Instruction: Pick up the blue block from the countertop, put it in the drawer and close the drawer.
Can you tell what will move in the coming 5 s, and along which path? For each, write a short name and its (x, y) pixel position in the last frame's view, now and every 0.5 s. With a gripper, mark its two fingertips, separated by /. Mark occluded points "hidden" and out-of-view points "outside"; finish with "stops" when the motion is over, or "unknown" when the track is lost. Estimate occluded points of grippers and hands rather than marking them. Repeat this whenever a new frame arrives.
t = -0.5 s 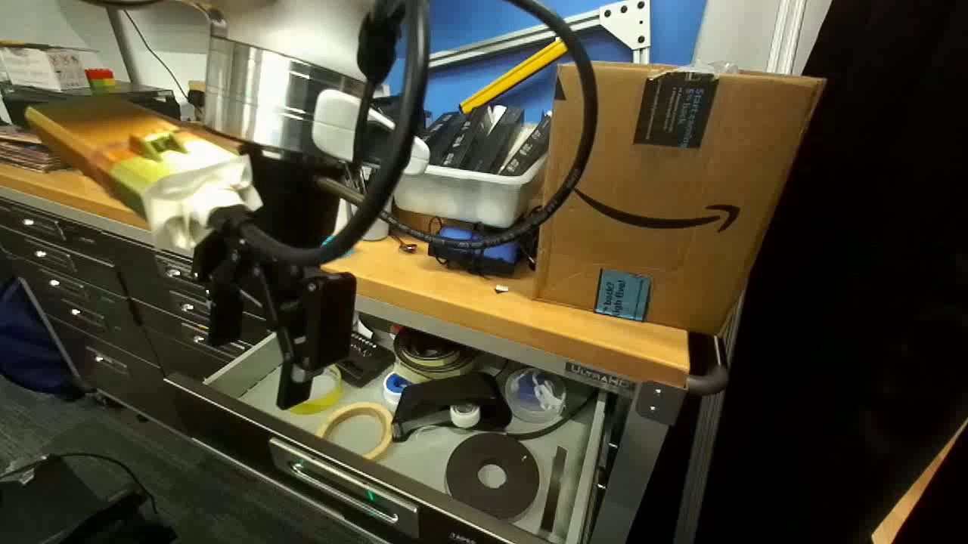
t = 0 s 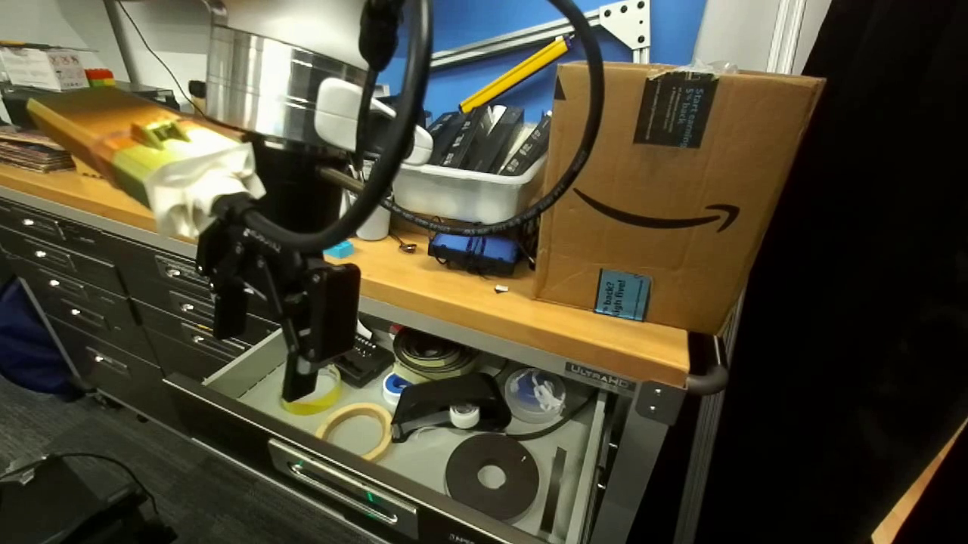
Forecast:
blue block: (333, 246) (333, 246) (333, 246) (333, 246) (333, 246) (335, 259) (337, 271) (342, 315) (364, 373) (374, 394) (372, 393)
gripper: (297, 396)/(232, 342) (289, 315)/(223, 283) (328, 271)/(274, 255) (343, 260)/(294, 247) (348, 255)/(302, 246) (356, 254)/(320, 247) (355, 267)/(321, 260) (368, 331)/(336, 311) (355, 382)/(320, 343) (336, 421)/(302, 371) (278, 533)/(248, 456)

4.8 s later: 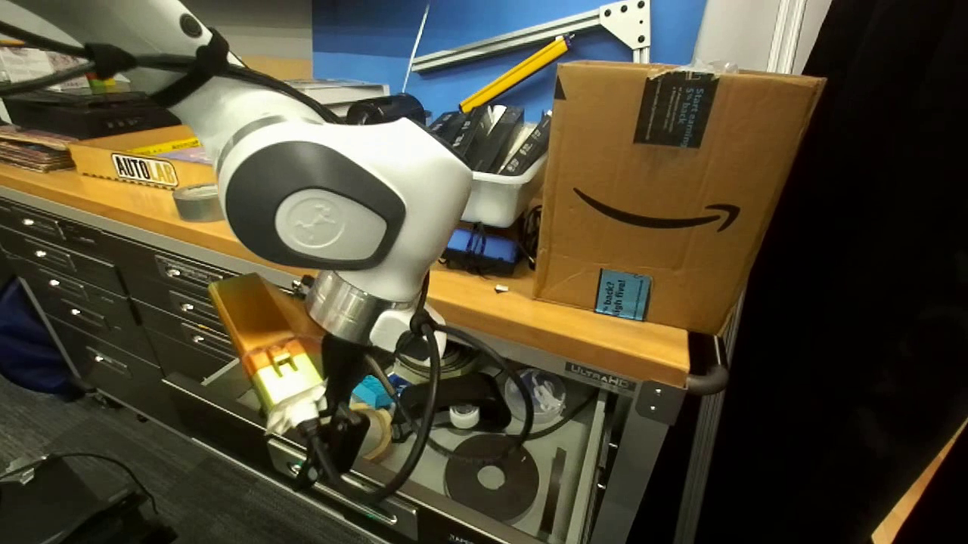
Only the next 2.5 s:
black drawer with metal handle: (398, 431) (411, 416) (425, 401) (438, 386) (444, 375) (449, 366)
gripper: (303, 482)/(270, 417) outside/(243, 493) (339, 533)/(322, 461) (396, 424)/(376, 376) (407, 374)/(384, 335) (338, 326)/(304, 289)

